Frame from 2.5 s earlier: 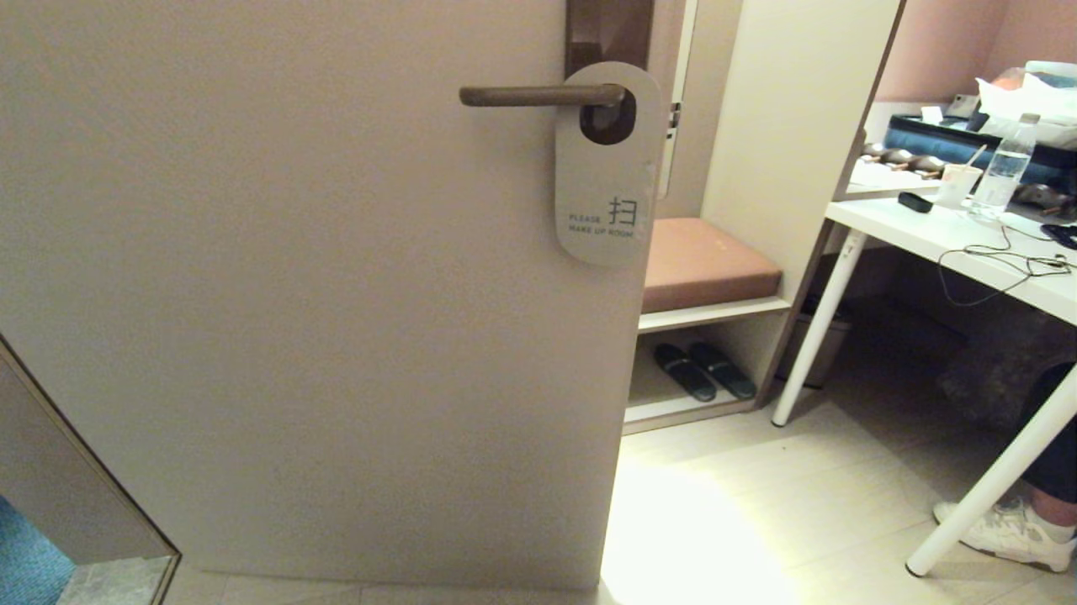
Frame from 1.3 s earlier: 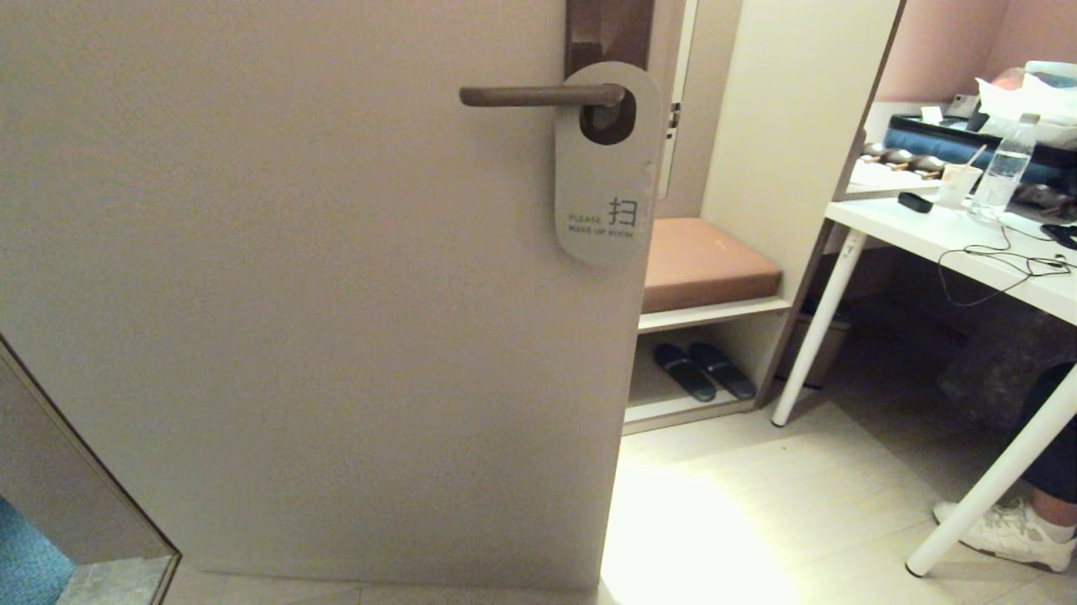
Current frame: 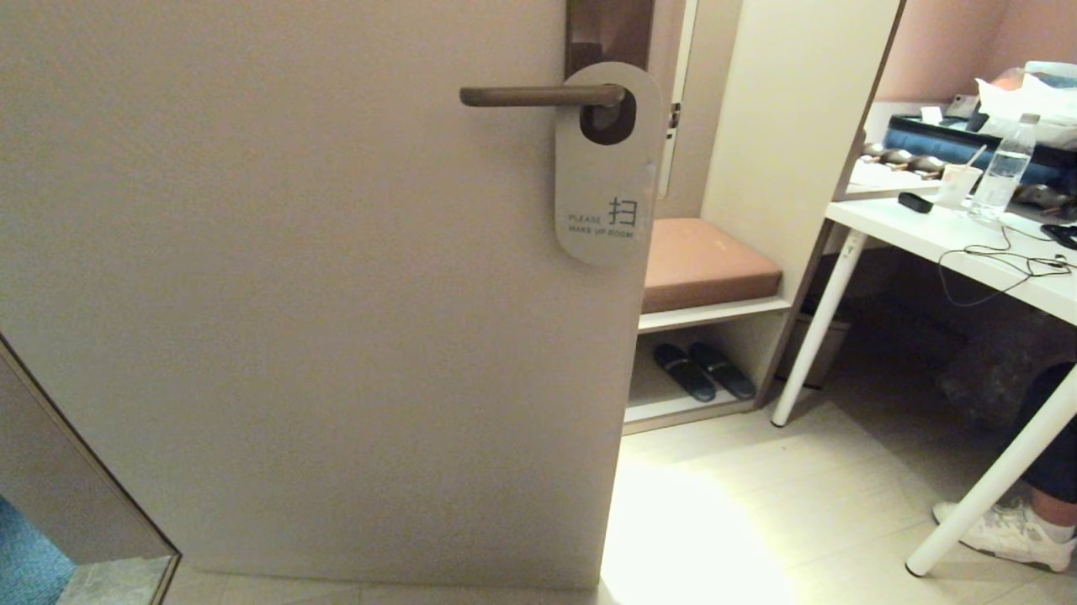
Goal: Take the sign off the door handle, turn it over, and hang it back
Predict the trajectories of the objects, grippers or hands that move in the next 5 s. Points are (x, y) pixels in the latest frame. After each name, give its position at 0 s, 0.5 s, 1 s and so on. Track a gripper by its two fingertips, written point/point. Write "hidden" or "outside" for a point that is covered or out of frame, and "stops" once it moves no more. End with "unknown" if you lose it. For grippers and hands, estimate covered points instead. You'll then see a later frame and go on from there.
robot's right gripper: outside outside outside (997, 254)/(998, 254) (941, 177)/(941, 177) (889, 160)/(888, 160) (828, 165)/(828, 164) (754, 179)/(755, 178) (706, 187)/(707, 186) (696, 204)/(701, 188) (667, 216)/(674, 188)

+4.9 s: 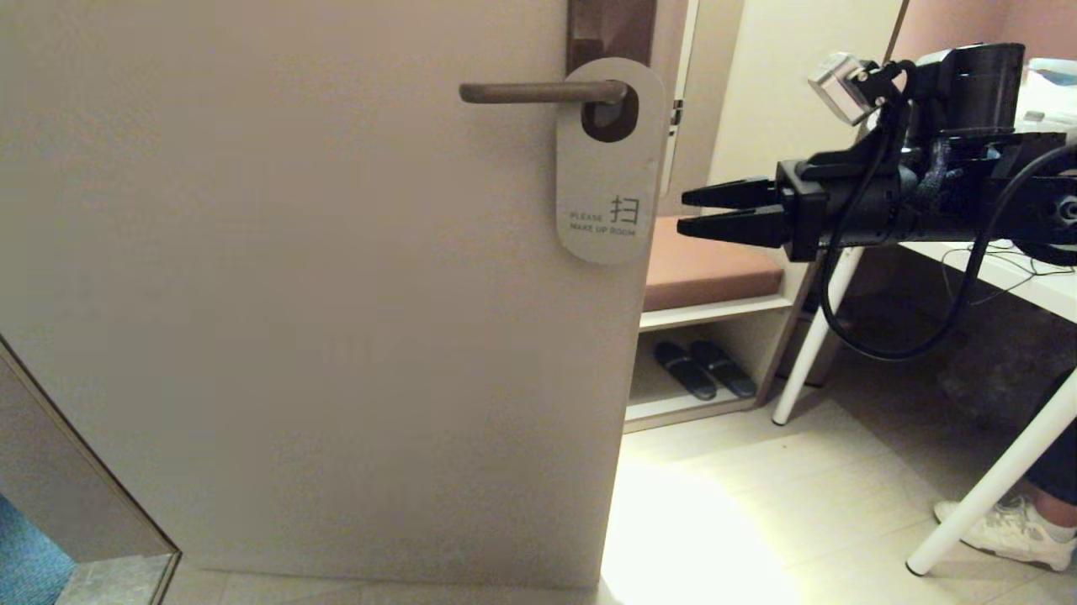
robot's right gripper: (675, 216)/(683, 191) (643, 202)/(654, 172) (627, 208)/(639, 177) (614, 199)/(627, 174) (592, 194)/(606, 170) (584, 191)/(600, 167) (581, 186)/(598, 162) (580, 187)/(597, 163) (586, 178)/(594, 167) (590, 167)/(590, 166) (592, 167)/(593, 166)

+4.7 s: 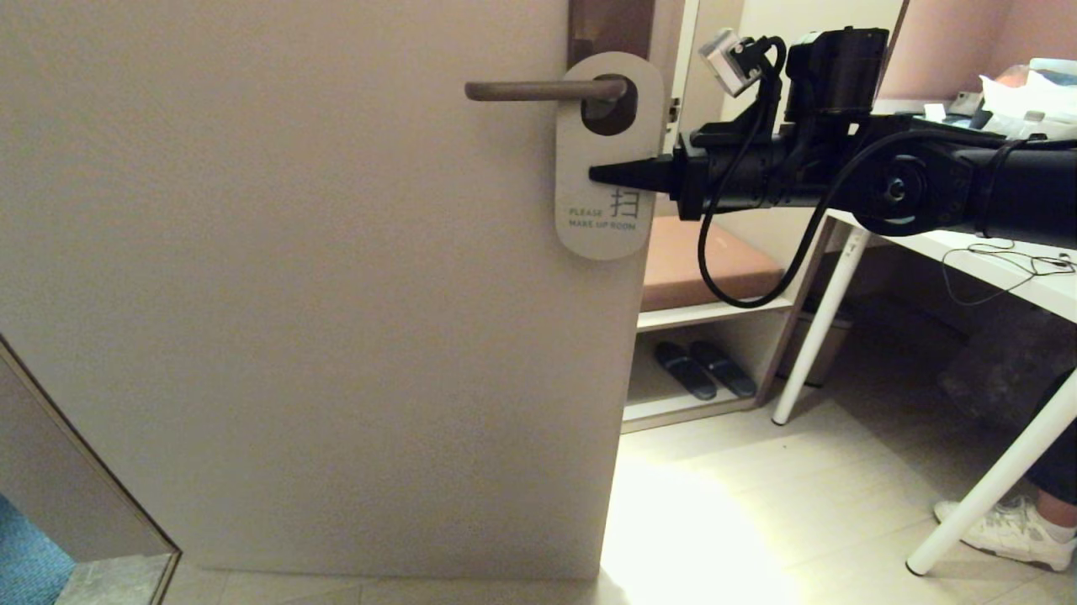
white door hanger sign: (608, 156) (606, 163) (603, 152) (600, 146) (596, 150) (591, 151) (572, 153) (552, 156) (533, 158) (512, 159) (492, 160)
robot's right gripper: (591, 166)/(591, 165) (589, 172)/(589, 171) (587, 160)/(588, 160) (581, 157)/(582, 156) (582, 159)/(584, 158) (577, 160)/(578, 159) (562, 155)/(564, 155) (533, 166)/(535, 165) (512, 158)/(515, 158) (487, 147)/(489, 146) (463, 144)/(465, 144)

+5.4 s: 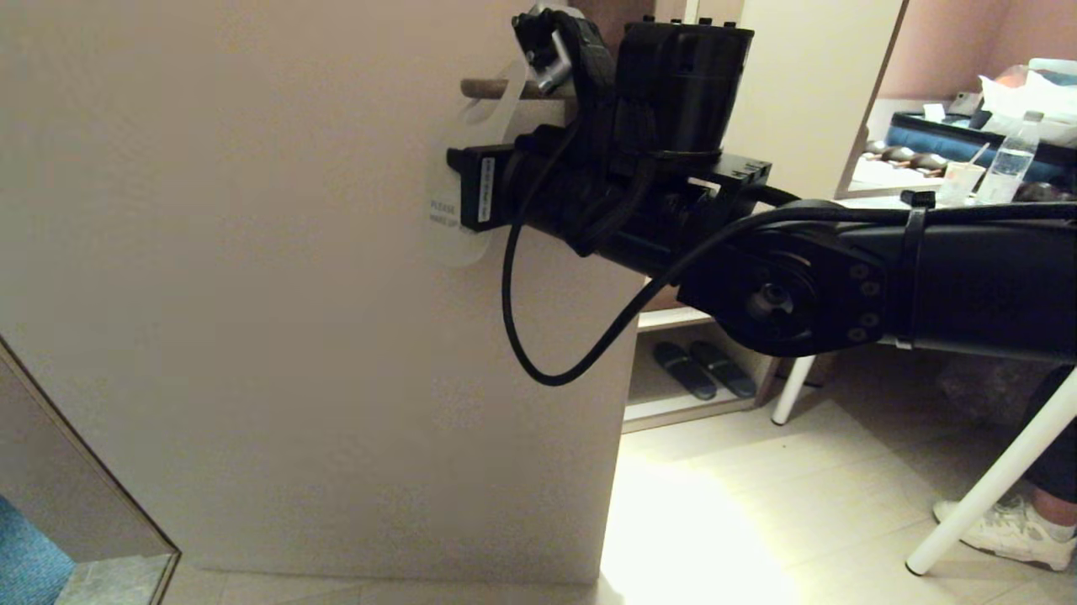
white door hanger sign: (476, 161) (465, 156) (454, 152) (456, 177) (467, 223) (505, 246) (570, 231) (592, 275) (579, 287) (565, 272) (552, 251)
robot's left gripper: outside outside outside outside outside outside outside outside outside outside (49, 464)/(51, 466)
robot's right gripper: (447, 151)/(450, 151) (443, 155)/(446, 155) (444, 157)/(447, 157) (431, 172)/(434, 171) (448, 232)/(450, 230) (494, 253)/(496, 252) (563, 240)/(565, 238) (579, 281)/(580, 279) (570, 293)/(571, 291) (554, 278)/(556, 276) (545, 256)/(547, 254)

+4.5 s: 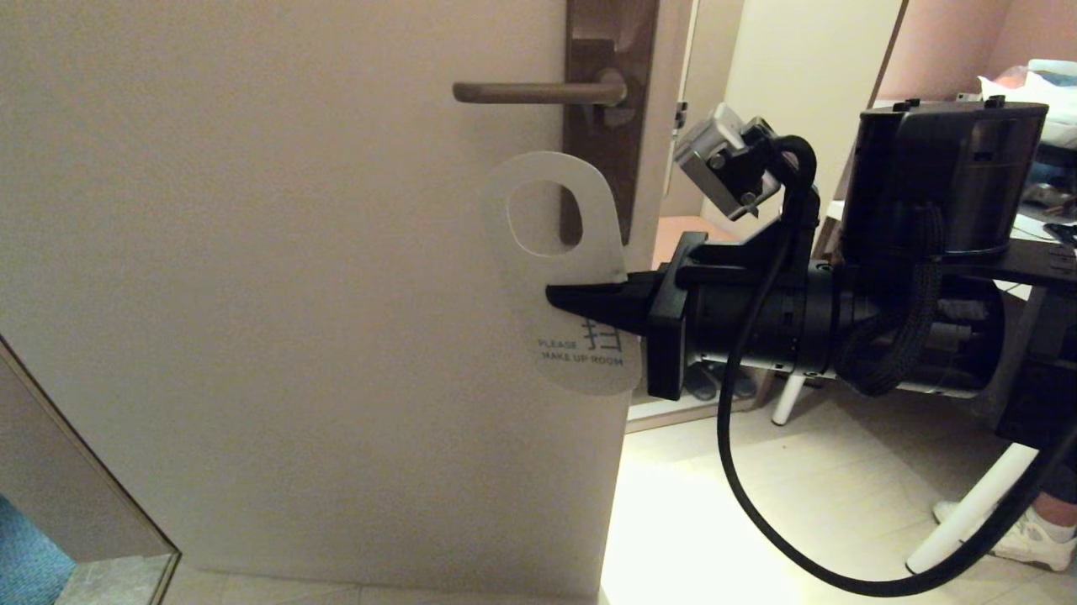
white door hanger sign: (565, 274) (553, 252) (537, 244) (513, 221) (501, 210) (491, 208) (478, 207) (475, 207) (470, 207) (442, 189) (423, 189)
robot's left gripper: outside (37, 475)/(39, 476) (226, 386)/(226, 387) (313, 389)/(314, 391) (393, 357)/(407, 397) (410, 335)/(442, 403) (434, 324)/(482, 395) (427, 322)/(481, 387) (429, 315)/(487, 381) (453, 304)/(510, 370) (466, 273)/(522, 310)
robot's right gripper: (555, 279)/(557, 277) (546, 258)/(548, 256) (527, 255)/(528, 254) (495, 228)/(497, 227) (489, 228)/(490, 226) (472, 231)/(474, 230) (464, 229)/(465, 228) (465, 227)/(467, 226) (464, 227)/(466, 225) (437, 227)/(439, 225) (416, 208)/(418, 207)

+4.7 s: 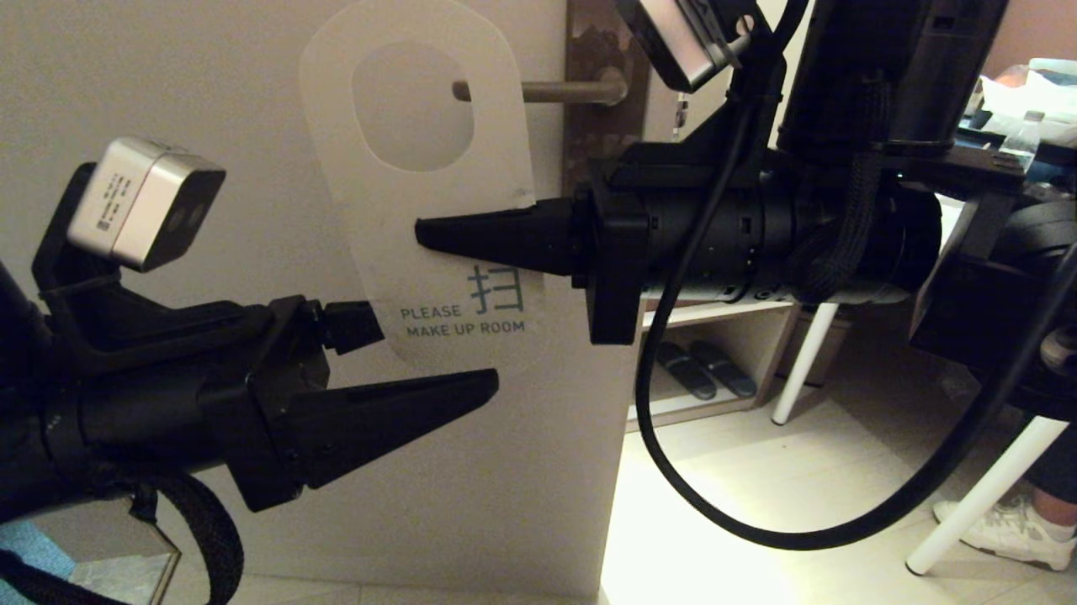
white door hanger sign: (431, 181) (420, 193) (409, 204) (403, 205) (397, 195) (399, 208) (401, 215) (396, 217) (388, 222) (374, 223) (349, 215)
robot's left gripper: (460, 287)/(519, 344) (469, 275)/(526, 312) (488, 292)/(543, 343) (496, 284)/(543, 330) (502, 296)/(546, 336) (501, 309)/(539, 359) (500, 307)/(537, 363) (503, 309)/(539, 379) (505, 313)/(531, 362) (512, 330)/(517, 339) (509, 329)/(513, 339)
robot's right gripper: (426, 213)/(427, 211) (413, 210)/(415, 208) (402, 224)/(404, 222) (401, 234)/(403, 232) (395, 214)/(397, 213) (394, 230)/(396, 229) (394, 233)/(396, 232) (393, 235)/(395, 234) (386, 239)/(388, 237) (377, 247)/(379, 246) (374, 260)/(379, 257)

